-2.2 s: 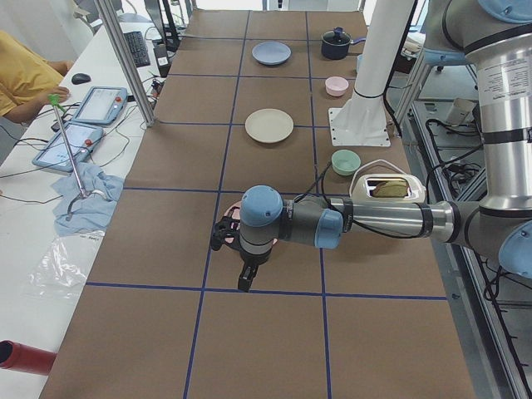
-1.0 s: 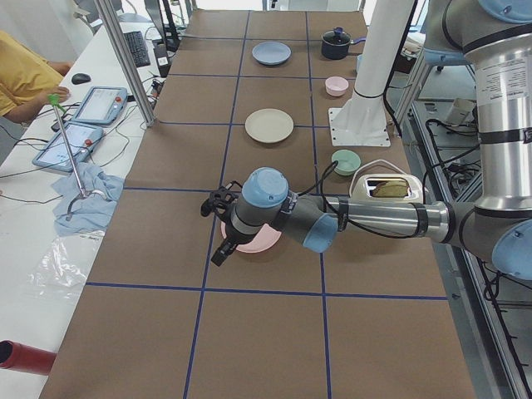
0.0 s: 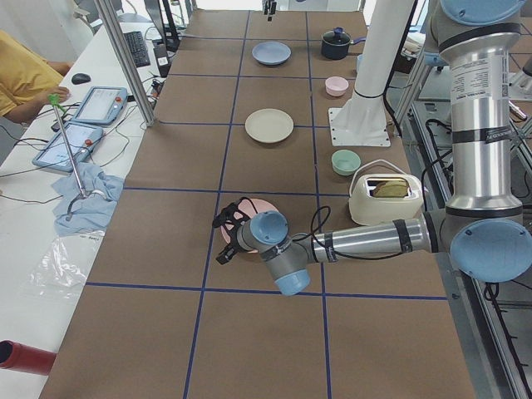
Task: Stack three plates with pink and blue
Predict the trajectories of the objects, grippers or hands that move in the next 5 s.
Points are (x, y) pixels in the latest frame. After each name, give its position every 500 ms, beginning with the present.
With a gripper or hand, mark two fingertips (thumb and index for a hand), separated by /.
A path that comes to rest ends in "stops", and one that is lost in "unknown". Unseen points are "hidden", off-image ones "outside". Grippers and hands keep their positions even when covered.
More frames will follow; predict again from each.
pink plate: (251, 225) (251, 225) (252, 221) (255, 208) (258, 195) (258, 160) (266, 126) (272, 121) (272, 122) stops
robot's left gripper: (225, 257)/(242, 238) (229, 256)/(242, 236) (234, 253)/(242, 238) (238, 246)/(240, 244) (244, 226)/(244, 225) (245, 179)/(246, 178) (258, 138)/(258, 137) (269, 131)/(270, 130) (267, 133)/(267, 133) (264, 136)/(265, 134) (254, 138)/(260, 126)

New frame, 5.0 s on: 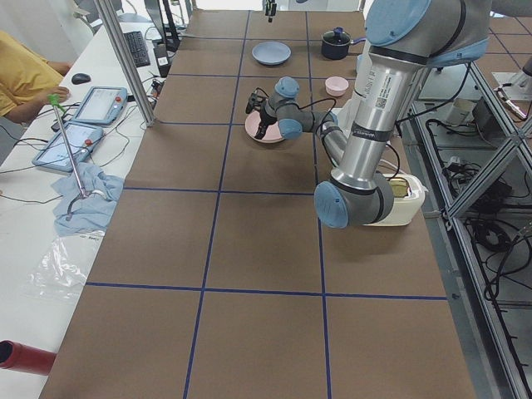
blue plate: (271, 53) (271, 53) (271, 53) (273, 54) (275, 54) (269, 56) (263, 57) (258, 59) (257, 76) (256, 92) (260, 106)
robot's left gripper: (254, 138)/(260, 126) (245, 145)/(256, 131) (244, 147)/(256, 133) (244, 148)/(256, 134) (244, 149)/(256, 135) (244, 149)/(256, 135) (244, 149)/(256, 134) (227, 156)/(243, 144) (192, 194)/(215, 183) (192, 238)/(215, 222) (192, 246)/(215, 229)
robot's right gripper: (271, 24)/(268, 17) (274, 33)/(272, 27) (278, 44)/(276, 38) (275, 48)/(274, 44) (272, 48)/(272, 47) (269, 43)/(269, 42) (266, 39)/(266, 38) (257, 47)/(257, 47) (251, 65)/(251, 65) (259, 83)/(259, 83) (268, 97)/(268, 97)

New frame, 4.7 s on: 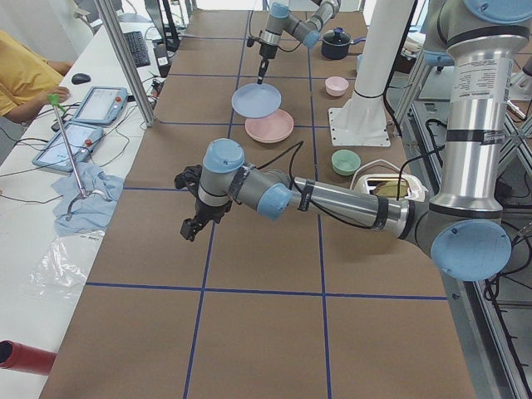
blue plate: (256, 100) (264, 112) (269, 121) stops
robot's left gripper: (192, 245)/(215, 228) (192, 246)/(215, 229) (192, 246)/(215, 229) (199, 257)/(221, 238) (231, 278)/(245, 252) (237, 294)/(248, 266) (234, 293)/(244, 264) stops
robot's right gripper: (264, 91)/(265, 91) (270, 101)/(271, 101) (271, 104)/(272, 101) (260, 85)/(263, 77) (237, 46)/(239, 38) (236, 18)/(236, 11) (257, 12)/(257, 6) (265, 12)/(266, 6) stops

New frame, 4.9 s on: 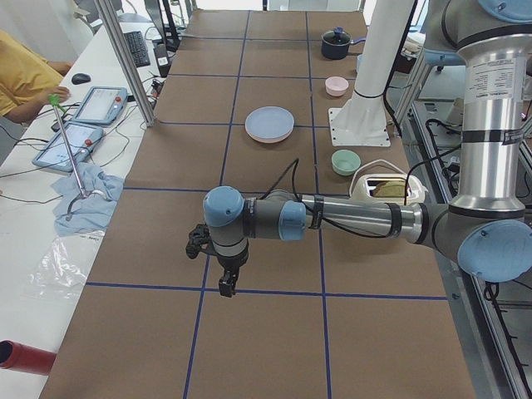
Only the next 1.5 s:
person's hand: (61, 90)/(68, 94) (56, 91)/(62, 96) (51, 93)/(56, 97) (49, 94)/(53, 98)

